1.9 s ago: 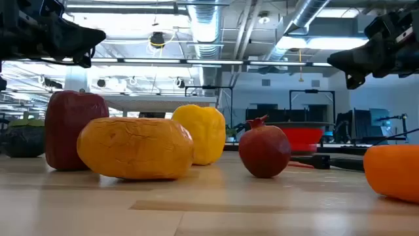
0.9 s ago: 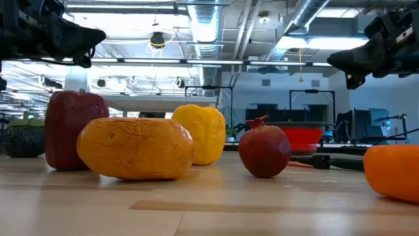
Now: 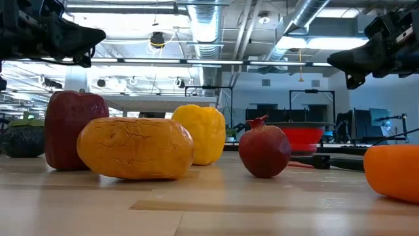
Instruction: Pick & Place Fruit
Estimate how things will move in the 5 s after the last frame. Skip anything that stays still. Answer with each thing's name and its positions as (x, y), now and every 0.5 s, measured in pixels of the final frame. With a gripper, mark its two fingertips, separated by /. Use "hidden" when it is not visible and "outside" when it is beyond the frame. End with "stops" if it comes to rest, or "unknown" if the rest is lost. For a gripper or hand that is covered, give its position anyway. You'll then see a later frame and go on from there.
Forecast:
red collapsible bowl: (299, 138) (299, 138) (299, 138) (299, 138) (299, 138) (292, 134) (271, 96) (226, 48) (190, 42) (184, 77) (180, 76)
robot's left gripper: (105, 36)/(104, 36) (105, 34)/(104, 34) (105, 33)/(104, 32) (105, 31)/(104, 31) (105, 31)/(104, 31) (105, 31)/(104, 30) (105, 31)/(104, 30) (105, 30)/(104, 30) (105, 30)/(104, 29) (105, 30)/(104, 29) (103, 20)/(103, 19)
robot's right gripper: (331, 60)/(328, 62) (330, 53)/(328, 55) (297, 54)/(297, 56) (282, 109)/(291, 110) (296, 135)/(305, 134) (298, 133)/(299, 133) (285, 96)/(285, 96) (236, 37)/(236, 38) (201, 70)/(202, 71) (204, 75)/(206, 79) (200, 70)/(206, 79)

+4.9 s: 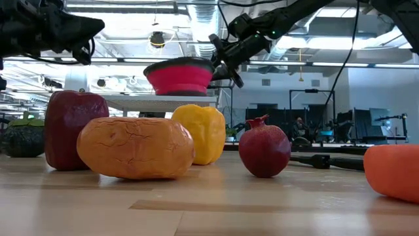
red collapsible bowl: (179, 76) (180, 77) (181, 78) (181, 78) (181, 78) (177, 75) (165, 79) (139, 77) stops
robot's left gripper: (104, 25)/(103, 24) (100, 3)/(99, 2) (146, 32)/(147, 31) (150, 53)/(160, 51) (143, 79)/(153, 77) (151, 82)/(155, 81) (141, 68)/(143, 67) (119, 67)/(121, 66) (119, 74)/(121, 74) (115, 82)/(119, 82) (114, 76)/(122, 75)
robot's right gripper: (201, 72)/(205, 79) (209, 54)/(217, 65) (235, 63)/(244, 72) (236, 61)/(245, 73) (224, 76)/(235, 86) (223, 73)/(234, 83) (222, 68)/(233, 80) stops

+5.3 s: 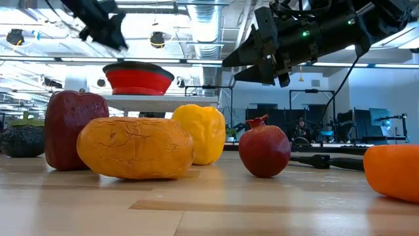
red collapsible bowl: (139, 78) (138, 77) (132, 76) (126, 78) (126, 78) (129, 77) (129, 76) (121, 79) stops
robot's left gripper: (123, 49)/(129, 47) (156, 61)/(163, 59) (161, 77)/(168, 77) (159, 54)/(164, 52) (153, 65)/(160, 69) (153, 70)/(158, 74) (158, 66)/(158, 67) (150, 39)/(150, 39) (140, 36)/(142, 36) (130, 59)/(139, 60) (131, 73)/(141, 71)
robot's right gripper: (222, 65)/(233, 78) (219, 53)/(230, 69) stops

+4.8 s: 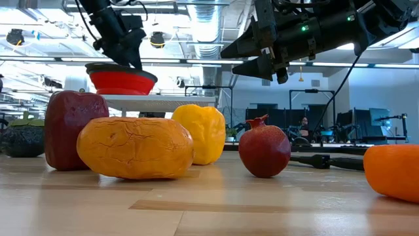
robot's left gripper: (130, 70)/(140, 70) (132, 76)/(142, 75) (137, 78)/(143, 77) (143, 63)/(144, 63) (144, 67)/(146, 66) (144, 47)/(149, 41) outside (63, 67)/(63, 51) (42, 116)/(60, 114) (26, 134)/(46, 132) (18, 140)/(30, 139)

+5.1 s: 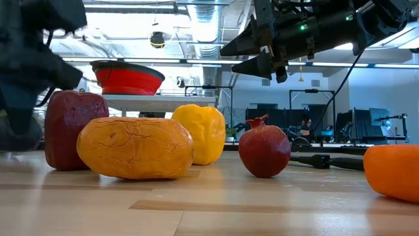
dark mangosteen with green cap: (18, 130) (105, 12) (153, 31) (140, 70) (137, 79) hidden hidden hidden hidden hidden hidden
dark red apple: (77, 130) (77, 130) (77, 130) (77, 130) (77, 130) (77, 130) (77, 130) (77, 130) (76, 130) (76, 126) (87, 102)
robot's left gripper: (12, 135)/(19, 130) outside (150, 40)/(155, 35) (138, 73)/(146, 73) (135, 78)/(145, 80) (136, 67)/(146, 69) (129, 5)/outside (98, 57)/(62, 43) (106, 102)/(48, 94) (108, 125)/(53, 121) (118, 69)/(76, 50)

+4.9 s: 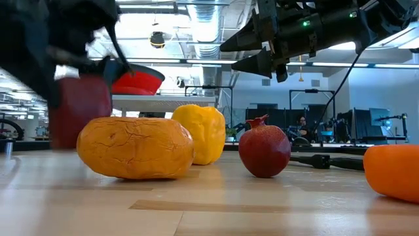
dark red apple: (80, 112) (105, 74) (130, 35) (126, 65) hidden hidden hidden hidden hidden hidden hidden
robot's left gripper: (108, 110)/(62, 101) outside (127, 36)/(137, 37) (122, 66)/(133, 68) (126, 71)/(138, 74) (131, 46)/(141, 45) (140, 38)/(128, 21) (161, 97)/(162, 97) (178, 127)/(181, 130) (177, 133)/(180, 137) (178, 134)/(179, 136)
robot's right gripper: (219, 49)/(230, 67) (219, 50)/(230, 68) (219, 50)/(230, 68) (219, 50)/(230, 68) (219, 50)/(230, 68) (220, 53)/(230, 70) (221, 60)/(232, 76) stops

